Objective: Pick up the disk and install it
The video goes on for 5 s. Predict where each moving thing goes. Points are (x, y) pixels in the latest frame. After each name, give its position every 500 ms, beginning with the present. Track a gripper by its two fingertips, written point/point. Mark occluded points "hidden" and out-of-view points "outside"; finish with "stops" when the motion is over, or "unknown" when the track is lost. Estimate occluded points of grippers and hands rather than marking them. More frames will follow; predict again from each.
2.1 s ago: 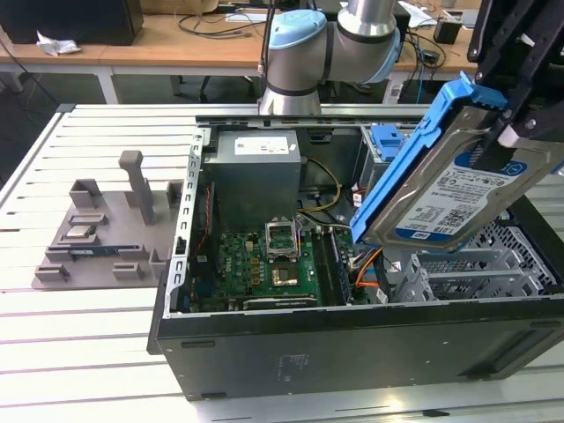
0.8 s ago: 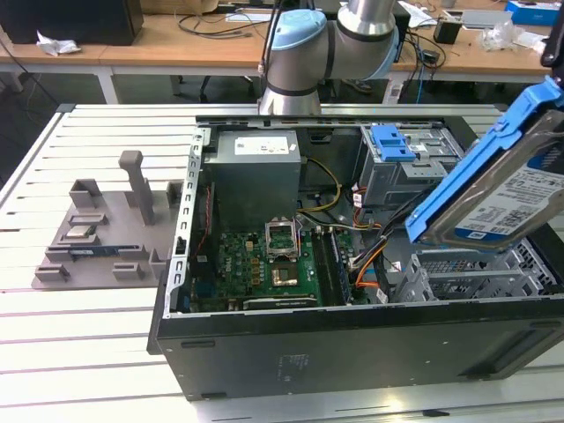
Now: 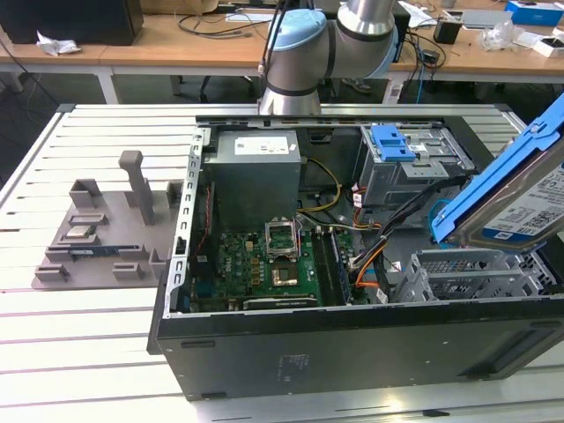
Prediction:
hard disk in blue caddy: (551, 178) (553, 188) (555, 199) (558, 209) (560, 219) (559, 219) (558, 217) (553, 215) (543, 212) (533, 210) (524, 208)
gripper: outside outside outside outside outside outside outside outside (541, 180)/(558, 204) (536, 179)/(552, 204) (527, 177)/(543, 201)

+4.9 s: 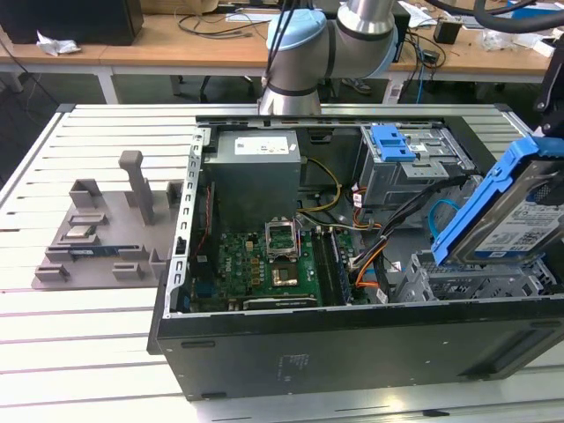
hard disk in blue caddy: (525, 208) (520, 210) (515, 212) (511, 212) (506, 213) (503, 214) (503, 216) (504, 218) (502, 222) (498, 227) (494, 232)
gripper: (528, 177)/(544, 201) (525, 180)/(540, 203) (517, 182)/(532, 205) (510, 180)/(524, 202) (507, 184)/(520, 207) (505, 188)/(519, 211) (505, 190)/(519, 212) (505, 192)/(519, 214) (504, 196)/(518, 218) (500, 201)/(514, 224) (495, 209)/(508, 231)

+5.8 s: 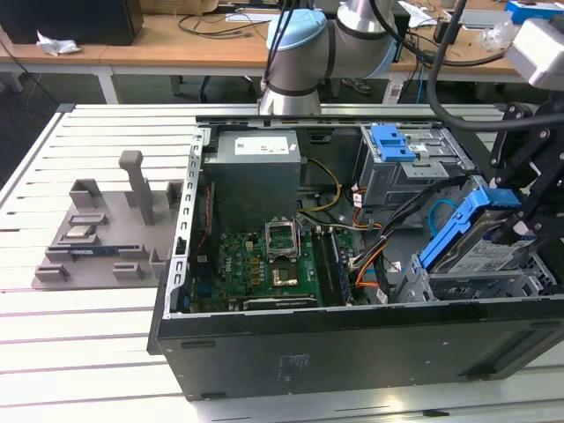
hard disk in blue caddy: (487, 240) (483, 246) (478, 252) (474, 258) (469, 264) (465, 268) (463, 271) (460, 273) stops
gripper: (488, 218)/(500, 240) (485, 222)/(497, 244) (485, 223)/(497, 244) (484, 219)/(499, 247) (484, 218)/(500, 246) (488, 200)/(504, 227) (492, 207)/(493, 210) (493, 208)/(493, 208) (493, 208)/(493, 208) (497, 208)/(497, 208) (509, 205)/(510, 206)

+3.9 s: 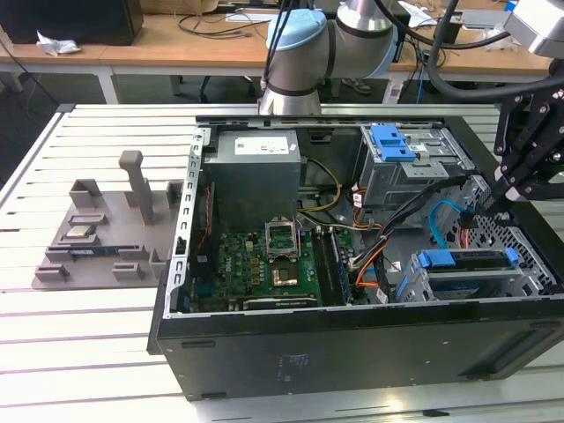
gripper: (493, 208)/(493, 208) (494, 208)/(494, 208) (508, 206)/(508, 206) (515, 204)/(515, 205) (520, 204)/(520, 204) (529, 202)/(529, 203) (531, 197)/(531, 197) (513, 190)/(513, 190) (495, 190)/(495, 190) (484, 191)/(484, 192) (480, 193)/(480, 193)

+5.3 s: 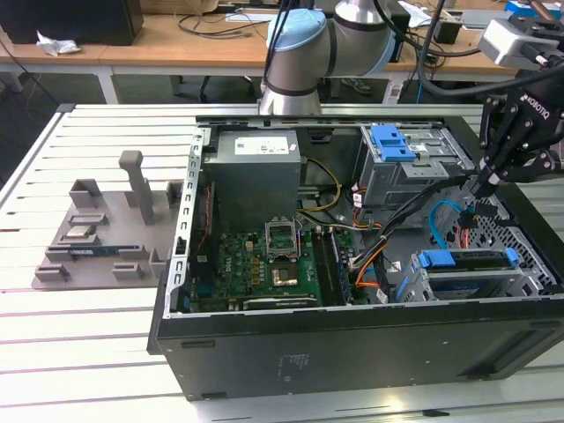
black SATA power connector: (486, 211) (486, 211) (486, 211) (486, 211) (486, 211) (486, 211) (486, 211) (485, 211) (480, 214) (480, 222) (486, 236)
gripper: (480, 193)/(480, 193) (476, 187)/(483, 199) (479, 190)/(487, 202) (484, 191)/(493, 203) (485, 196)/(493, 207) (481, 199)/(490, 210) (481, 202)/(489, 213) (481, 202)/(489, 213) (484, 206)/(486, 209) (480, 214)/(483, 218) (486, 230)/(489, 235)

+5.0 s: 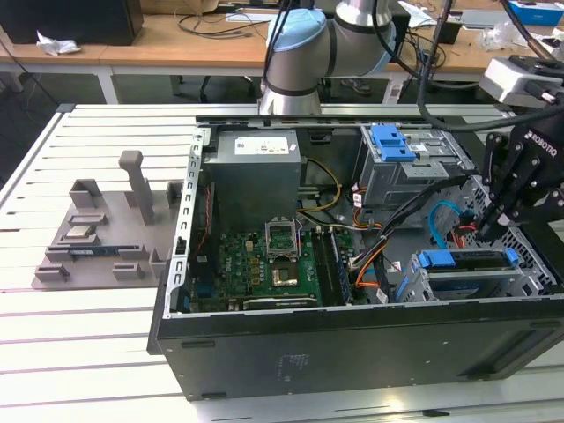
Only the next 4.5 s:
black SATA power connector: (486, 236) (488, 243) (490, 248) (489, 251) (488, 253) (487, 254) (486, 255) stops
gripper: (486, 230)/(489, 235) (490, 237)/(493, 241) (489, 239)/(492, 244) (490, 241)/(492, 245) (489, 242)/(491, 247) (488, 243)/(491, 248) (486, 245)/(488, 249) (484, 247)/(487, 251) stops

